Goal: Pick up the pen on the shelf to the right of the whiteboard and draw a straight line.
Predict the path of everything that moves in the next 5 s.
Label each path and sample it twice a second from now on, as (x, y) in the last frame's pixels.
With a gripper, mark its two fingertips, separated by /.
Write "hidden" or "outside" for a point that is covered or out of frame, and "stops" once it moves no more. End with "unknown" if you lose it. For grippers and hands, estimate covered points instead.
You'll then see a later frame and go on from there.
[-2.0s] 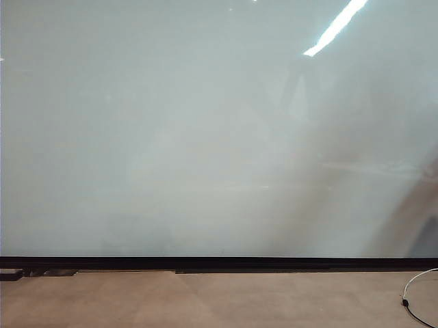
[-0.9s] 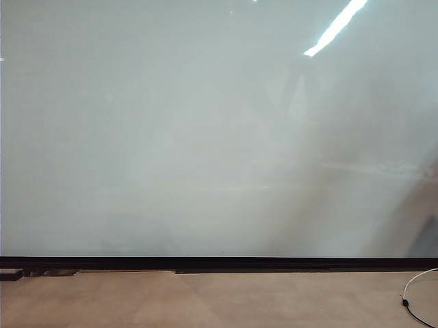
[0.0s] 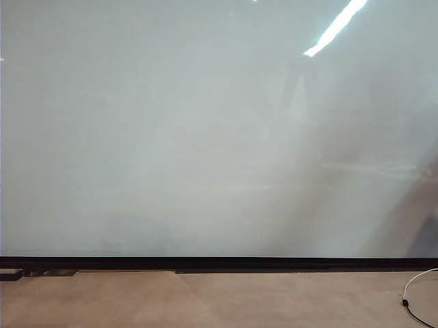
white marker pen: hidden hidden hidden hidden hidden hidden (434, 108) (364, 115) (276, 128) (259, 146) (251, 153)
robot's right gripper: outside outside outside outside outside outside outside (367, 115)/(371, 116) (288, 124)/(291, 126) (274, 140)/(277, 141) (264, 150)/(267, 151)

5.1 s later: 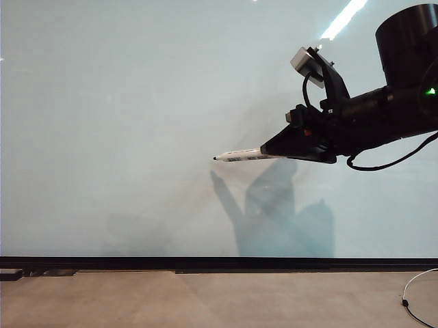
white marker pen: (250, 154) (257, 156) (268, 154) (297, 151) (349, 150) (375, 129) (407, 104) (435, 91) hidden hidden hidden
robot's right gripper: (264, 150)/(267, 151) (271, 153)/(274, 153) (280, 153)/(283, 154) (309, 142)/(312, 143) (375, 141)/(379, 141) (385, 124)/(388, 125) (427, 93)/(432, 93) outside outside outside outside

